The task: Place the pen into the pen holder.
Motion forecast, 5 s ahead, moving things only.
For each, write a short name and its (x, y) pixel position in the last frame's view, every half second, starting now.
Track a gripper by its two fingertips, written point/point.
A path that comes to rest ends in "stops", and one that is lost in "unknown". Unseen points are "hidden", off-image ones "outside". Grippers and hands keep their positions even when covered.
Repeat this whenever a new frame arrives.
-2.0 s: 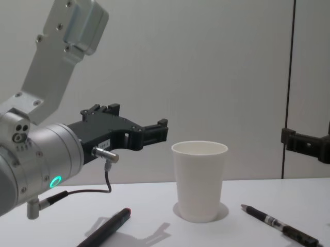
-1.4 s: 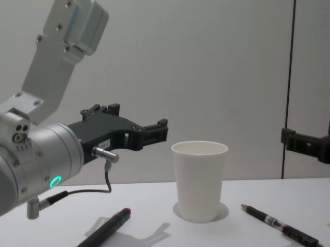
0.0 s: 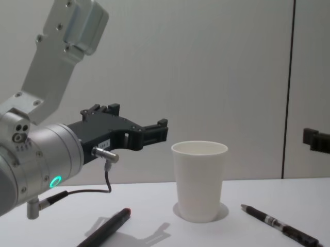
right gripper: (307, 135)/(329, 130) (301, 147)/(329, 142) (295, 159)/(329, 155) (281, 176)/(327, 168) (266, 192)/(310, 184) (256, 206)/(299, 196) (252, 212)/(295, 201) (249, 218)/(292, 206) (247, 223)/(288, 211) (249, 223)/(281, 213) (251, 221)/(280, 214)

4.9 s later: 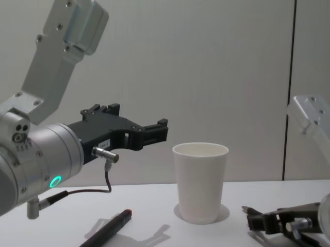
black ballpoint pen: (282, 226) (282, 226) (282, 226) (282, 226) (282, 226) (280, 219) (275, 197) (268, 164) (259, 114) (245, 68) (227, 62)
right gripper: (251, 221)/(280, 214) (254, 220)/(279, 215) (256, 220)/(278, 214) (258, 219)/(276, 214) (261, 218)/(274, 213) (261, 209)/(271, 204) (257, 186)/(266, 181) (252, 152)/(261, 147) (246, 102)/(256, 96) (235, 55)/(245, 49) (217, 48)/(227, 42)

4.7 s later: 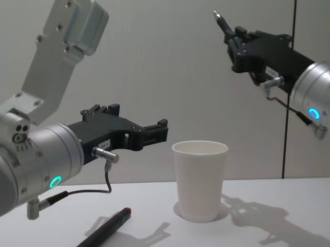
black ballpoint pen: (238, 52) (219, 69) (200, 85) (194, 107) (190, 130) (187, 153) (191, 167) stops
right gripper: (229, 38)/(239, 32) (210, 55)/(220, 49) (190, 71)/(200, 66) (180, 83)/(193, 76) (172, 93)/(189, 85) (164, 103)/(186, 95) (159, 106)/(194, 91) (172, 97)/(212, 82) (199, 88)/(241, 76) (220, 96)/(263, 86) (251, 112)/(296, 103)

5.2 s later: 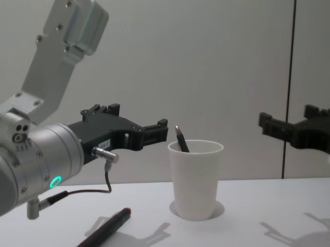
left gripper: (115, 109)/(163, 125) (115, 109)/(164, 125) (116, 110)/(164, 126) (111, 124)/(159, 140) (100, 149)/(149, 166) (89, 174)/(138, 189) (81, 193)/(130, 206) (79, 208)/(128, 220) (77, 224)/(126, 236) (74, 231)/(122, 242) (72, 233)/(120, 244)
right gripper: (263, 119)/(309, 111) (276, 128)/(321, 120) (286, 135)/(329, 127) stops

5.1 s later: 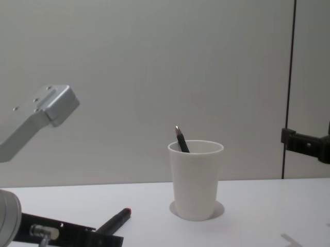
black marker with red ends: (99, 235) (99, 235) (99, 235) (99, 235) (102, 237) (104, 238) (97, 220) (85, 172) (99, 132) (138, 106) (181, 91)
left gripper: (71, 234)/(119, 244) (76, 237)/(121, 246) (82, 239)/(118, 246) (89, 240)/(113, 246) (94, 240)/(107, 245) (95, 240)/(104, 244) (89, 221)/(99, 226) (75, 173)/(86, 178) (87, 133)/(99, 138) (124, 109)/(136, 113) (166, 97)/(178, 101)

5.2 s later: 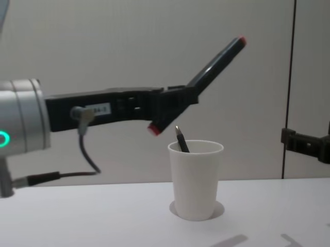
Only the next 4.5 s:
black marker with red ends: (198, 85) (228, 79) (243, 78) (246, 79) stops
left gripper: (183, 92)/(194, 96) (212, 87)/(224, 91) (228, 86)/(240, 90) (230, 87)/(243, 91) stops
right gripper: (286, 135)/(329, 127) (286, 135)/(329, 127) (286, 135)/(329, 127) (285, 135)/(329, 127) (284, 132)/(329, 127) (291, 118)/(329, 125) (303, 99)/(329, 124) (312, 74)/(329, 115) (307, 41)/(318, 94) (298, 22)/(309, 77)

